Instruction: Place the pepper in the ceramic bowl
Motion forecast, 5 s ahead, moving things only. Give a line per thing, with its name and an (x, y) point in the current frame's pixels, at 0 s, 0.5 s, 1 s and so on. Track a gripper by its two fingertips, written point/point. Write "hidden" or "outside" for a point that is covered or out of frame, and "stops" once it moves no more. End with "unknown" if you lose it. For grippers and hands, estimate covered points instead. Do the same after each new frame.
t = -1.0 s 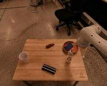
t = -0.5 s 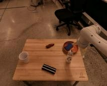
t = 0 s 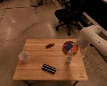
robot's right gripper: (81, 54)/(72, 44) (81, 54)/(72, 44) (81, 54)/(72, 44) (78, 51)/(68, 43) (69, 48)/(59, 41) (60, 48)/(50, 42) (53, 50)/(44, 46) (51, 51)/(43, 47) (50, 49)/(43, 45) (50, 48)/(45, 43) (51, 47)/(47, 43)

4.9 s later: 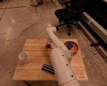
red pepper: (50, 46) (50, 44) (52, 42) (57, 41) (61, 42) (66, 42) (68, 44) stops
robot's right gripper: (51, 48)/(47, 43) (50, 44)/(49, 43) (52, 42)/(52, 41) (57, 41)/(57, 40) (62, 40)/(61, 40) (66, 41)/(65, 40) (69, 43)/(68, 42) stops

